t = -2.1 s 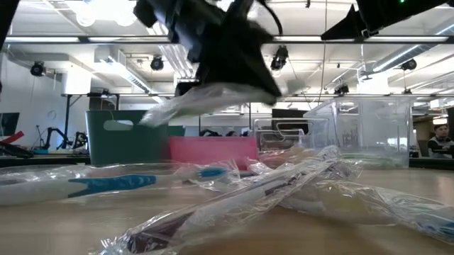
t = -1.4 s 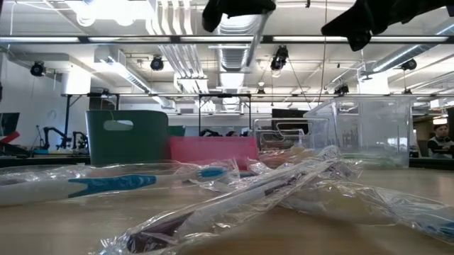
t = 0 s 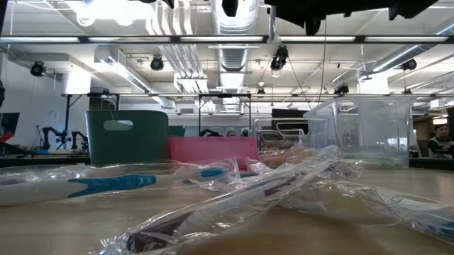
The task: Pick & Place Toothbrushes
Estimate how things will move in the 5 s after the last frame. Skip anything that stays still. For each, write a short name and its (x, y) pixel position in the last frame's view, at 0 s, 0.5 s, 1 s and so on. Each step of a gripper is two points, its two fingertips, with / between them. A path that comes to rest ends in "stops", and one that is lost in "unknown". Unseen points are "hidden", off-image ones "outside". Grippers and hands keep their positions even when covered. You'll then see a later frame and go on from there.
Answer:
wrapped green and white toothbrush: (272, 6) (273, 6) (289, 13) (316, 33) (336, 61) (343, 83) (350, 103) (357, 116) (362, 129) (365, 153) (365, 154)
robot's left gripper: outside outside outside (227, 30)/(234, 27) (222, 47)/(229, 44) (220, 50)/(224, 46) (214, 52)/(218, 49) (213, 55)/(217, 53) (213, 55)/(217, 53) (213, 55)/(217, 53) (212, 59)/(216, 56)
robot's right gripper: (265, 2)/(267, 12) (264, 5)/(264, 7) (272, 17)/(272, 17) (316, 47)/(316, 48) (334, 72)/(335, 72) (347, 92)/(348, 92) (353, 110)/(353, 109) (360, 120)/(361, 120) (362, 126)/(365, 126) (356, 119)/(364, 118) (347, 87)/(354, 88)

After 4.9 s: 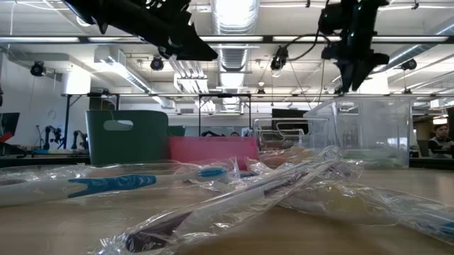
wrapped pink and white toothbrush: (122, 172) (122, 172) (122, 172) (122, 172) (122, 172) (122, 172) (122, 172) (124, 171) (142, 154) (200, 92) (270, 31)
robot's left gripper: (211, 58)/(215, 55) (210, 58)/(205, 56) (158, 84)/(140, 84) (127, 127)/(103, 126) (117, 159)/(92, 158) (117, 173)/(92, 173) (119, 176)/(97, 177) (117, 175)/(105, 175) (126, 156)/(122, 156) (188, 89)/(185, 90) (251, 26)/(250, 28)
robot's right gripper: (346, 93)/(353, 93) (344, 67)/(347, 68) (340, 65)/(341, 66) (334, 71)/(337, 72) (334, 71)/(337, 72) (335, 71)/(336, 71) (334, 71)/(337, 72) (333, 71)/(337, 72) (337, 77)/(340, 78) (330, 66)/(331, 67) (321, 9)/(320, 17)

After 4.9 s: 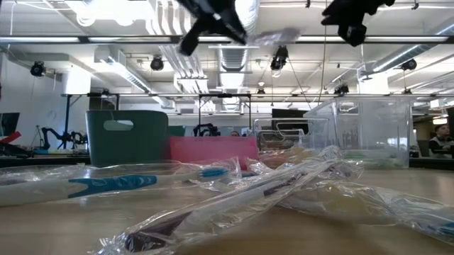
wrapped pink and white toothbrush: (266, 38) (285, 3) (308, 9) (314, 4) (316, 20) (332, 21) (313, 45) (294, 68) (285, 93) (288, 112) (288, 118)
robot's left gripper: (243, 40)/(242, 43) (265, 3)/(264, 6) (280, 7)/(279, 10) (292, 2)/(291, 5) outside/(291, 5) (273, 19)/(270, 32) (226, 37)/(228, 40) (210, 37)/(215, 33) (201, 40)/(205, 34) (200, 42)/(205, 36) (200, 44)/(205, 39)
robot's right gripper: (323, 18)/(322, 25) outside/(312, 4) outside/(302, 10) outside/(301, 10) (301, 10)/(301, 10) (303, 16)/(303, 17) (293, 38)/(293, 38) (282, 66)/(283, 66) (271, 93)/(272, 93) (270, 116)/(270, 116) (270, 118)/(270, 117)

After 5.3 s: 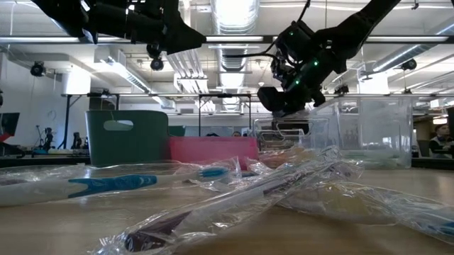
wrapped pink and white toothbrush: (291, 118) (287, 132) (284, 144) (284, 144) (284, 144) (284, 146) (285, 150) stops
robot's left gripper: (200, 44)/(205, 39) (200, 44)/(205, 39) (200, 44)/(205, 40) (200, 44)/(205, 40) (200, 45)/(205, 40) (200, 45)/(205, 40) (200, 48)/(204, 43) (200, 42)/(205, 36) (200, 53)/(204, 46) (201, 49)/(205, 42) (199, 64)/(202, 57)
robot's right gripper: (275, 119)/(275, 119) (271, 120)/(275, 120) (269, 113)/(276, 113) (254, 96)/(256, 97) (258, 125)/(258, 125) (257, 135)/(257, 135) (259, 93)/(259, 93) (276, 21)/(276, 21) (287, 12)/(287, 12) (298, 9)/(298, 9) (321, 34)/(321, 34)

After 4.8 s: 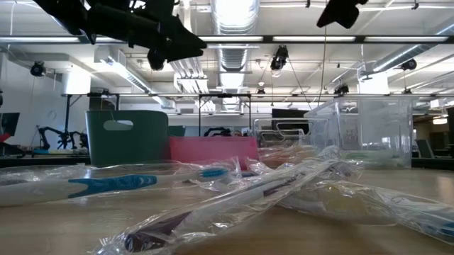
wrapped blue and white toothbrush: (108, 183) (108, 183) (108, 183) (108, 183) (107, 184) (105, 186) (108, 186) (105, 174) (189, 47) (231, 24) (242, 16)
robot's left gripper: (201, 52)/(205, 45) (192, 68)/(193, 63) (170, 33)/(166, 22) (136, 66)/(130, 48) (123, 116)/(117, 104) (105, 171)/(96, 167) (101, 201)/(93, 202) (98, 174)/(97, 173) (189, 50)/(189, 49) (235, 23)/(236, 22) (244, 15)/(245, 13)
robot's right gripper: (318, 25)/(318, 25) (320, 37)/(320, 37) (314, 30)/(314, 30) (315, 34)/(315, 34) (315, 34)/(315, 34) (317, 41)/(317, 41) (318, 43)/(318, 43) (318, 43)/(318, 43) (320, 46)/(320, 46) (305, 46)/(305, 46) (292, 35)/(292, 35)

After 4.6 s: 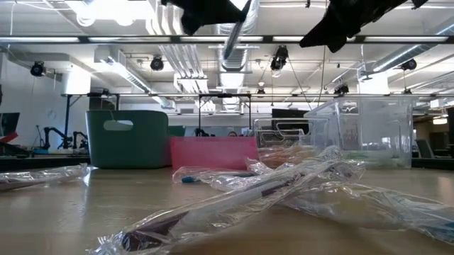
wrapped blue and white toothbrush: (239, 20) (243, 15) (246, 10) (250, 6) (258, 3) (259, 1) (269, 4) (283, 9) (294, 15) (290, 26) (289, 30)
robot's left gripper: (241, 19)/(242, 18) (244, 12)/(245, 10) (242, 13)/(243, 11) (248, 6)/(248, 4) outside outside outside outside (248, 7)/(249, 7) (253, 23)/(247, 39) (247, 16)/(239, 35)
robot's right gripper: (301, 45)/(301, 45) (290, 29)/(290, 29) (287, 24)/(287, 24) (280, 14)/(280, 16) (272, 4)/(272, 15) (256, 6)/(258, 17) (254, 10)/(254, 11) (263, 11)/(263, 12) (304, 37)/(304, 37) (308, 40)/(308, 41) (303, 48)/(303, 48)

